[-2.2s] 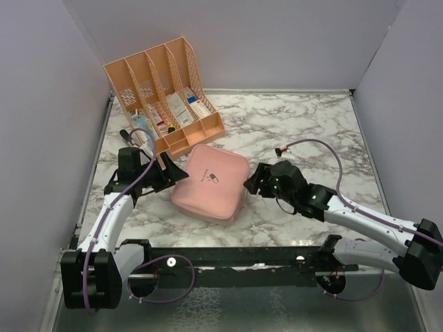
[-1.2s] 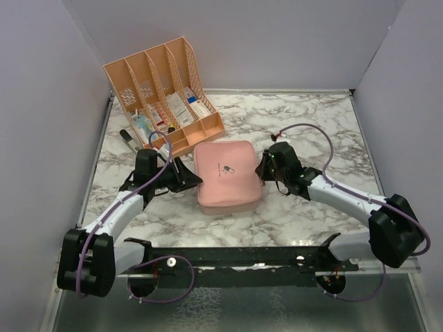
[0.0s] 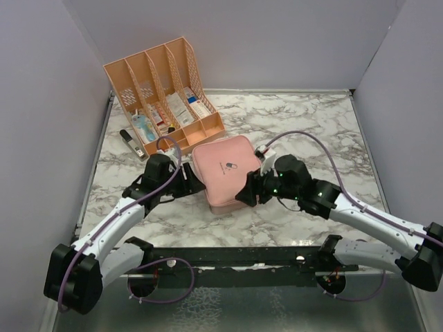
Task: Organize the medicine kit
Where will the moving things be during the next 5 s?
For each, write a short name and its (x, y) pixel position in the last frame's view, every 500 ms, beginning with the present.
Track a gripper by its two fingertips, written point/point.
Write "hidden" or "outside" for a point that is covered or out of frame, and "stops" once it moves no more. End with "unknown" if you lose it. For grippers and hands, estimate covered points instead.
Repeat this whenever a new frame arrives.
pink zippered medicine case: (230, 174) (230, 174) (230, 174) (231, 173) (235, 168) (237, 165) (237, 165) (237, 165) (237, 164) (234, 165) (230, 167)
robot's left gripper: (195, 189)/(205, 186) (204, 185)/(209, 183) (190, 180)/(200, 177) (167, 175)/(178, 170) (166, 176)/(176, 171) (168, 177)/(179, 173) (168, 178)/(179, 174) (169, 179)/(180, 175) (171, 178)/(182, 174) (177, 177)/(191, 172) (190, 176)/(202, 171)
robot's right gripper: (236, 196)/(245, 190) (219, 231)/(227, 227) (201, 218)/(214, 216) (210, 208)/(217, 208) (220, 202)/(227, 203) (227, 204)/(234, 205) (218, 202)/(224, 202) (224, 200)/(229, 201) (226, 199)/(228, 199) (222, 199)/(223, 199) (210, 204)/(211, 204)

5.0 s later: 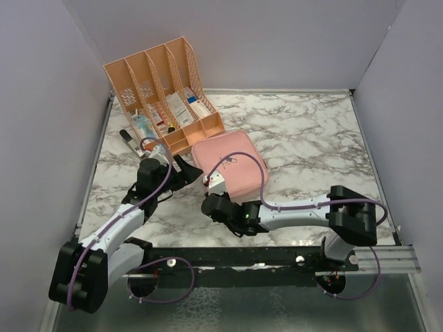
robot's left gripper: (190, 176)/(202, 170) (198, 179)/(208, 174) (202, 176)/(207, 173) (203, 174)/(208, 172) (204, 173)/(208, 171) (204, 172)/(209, 170) (203, 172)/(208, 169) (203, 171)/(207, 169) (204, 171)/(207, 169) (204, 171)/(207, 169) (206, 171)/(211, 168)
robot's right gripper: (210, 204)/(211, 204) (213, 208)/(214, 207) (219, 208)/(220, 207) (225, 209)/(226, 208) (230, 207)/(231, 207) (222, 214)/(233, 207) (221, 204)/(227, 202) (218, 201)/(223, 200) (216, 203)/(220, 202) (221, 202)/(222, 202) (229, 206)/(230, 205)

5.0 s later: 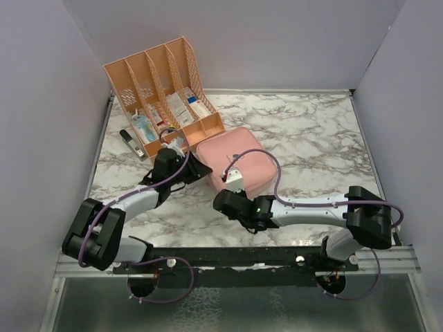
pink zippered medicine case: (236, 165) (235, 171) (237, 172) (238, 172) (237, 171) (236, 168) (238, 166) (233, 167) (225, 168) (218, 169) (215, 169)
robot's left gripper: (206, 171)/(211, 169) (211, 188)/(218, 184) (211, 185)/(215, 184) (212, 184)/(214, 182) (211, 182)/(213, 181) (211, 179)/(213, 178) (210, 176)/(212, 175) (199, 167)/(209, 164) (176, 180)/(191, 173) (185, 193)/(194, 187) (189, 189)/(190, 187)
robot's right gripper: (229, 206)/(230, 205) (221, 212)/(221, 211) (223, 211)/(224, 211) (237, 209)/(238, 208) (258, 199)/(259, 199) (270, 189)/(271, 189) (269, 190)/(270, 190) (253, 201)/(254, 201) (215, 211)/(215, 211) (200, 213)/(201, 212) (201, 213)/(202, 212)

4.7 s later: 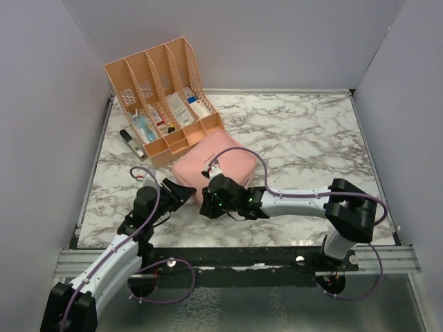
robot's right gripper: (200, 213)/(201, 212) (206, 213)/(207, 213) (210, 213)/(211, 213) (219, 212)/(220, 212) (229, 211)/(229, 210) (230, 215)/(235, 210) (221, 212)/(230, 209) (214, 209)/(223, 208) (221, 203)/(227, 202) stops

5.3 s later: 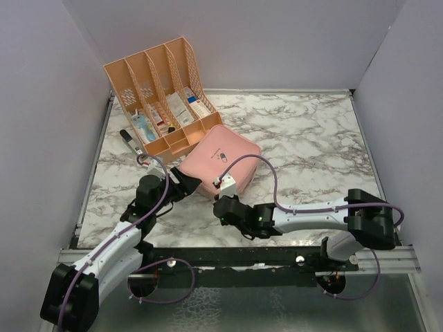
robot's left gripper: (190, 185)/(200, 179) (187, 186)/(198, 180) (187, 186)/(198, 181) (187, 186)/(198, 180) (190, 186)/(201, 180) (191, 188)/(195, 186) stops
robot's right gripper: (217, 207)/(218, 207) (216, 201)/(224, 200) (224, 199)/(227, 199) (224, 198)/(225, 198) (206, 205)/(207, 204) (202, 209)/(203, 208) (208, 210)/(209, 210) (218, 208)/(219, 208) (236, 194)/(237, 194) (254, 176)/(255, 176) (261, 175)/(262, 175)

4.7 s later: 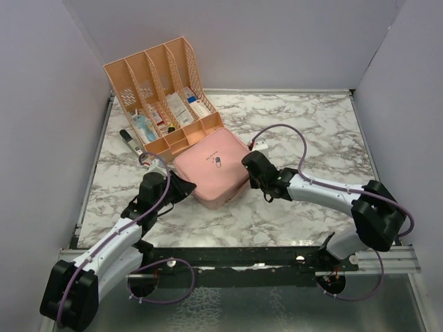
pink zippered medicine case: (215, 168) (223, 169) (228, 171) (224, 174) (218, 177) (219, 177) (221, 177) stops
robot's left gripper: (191, 185)/(194, 184) (193, 182)/(195, 181) (196, 169)/(200, 167) (175, 171)/(189, 165) (182, 187)/(193, 180) (187, 188)/(191, 186) (189, 184)/(191, 183) (192, 181)/(193, 180) (193, 180)/(194, 179) (190, 181)/(198, 177) (199, 186)/(200, 185)
robot's right gripper: (255, 176)/(256, 176) (261, 180)/(262, 180) (261, 197)/(261, 197) (237, 212)/(238, 212) (217, 220)/(218, 219) (216, 220)/(217, 219) (224, 221)/(225, 220) (236, 213)/(236, 212) (244, 207)/(245, 206) (242, 207)/(243, 207) (237, 209)/(238, 208)

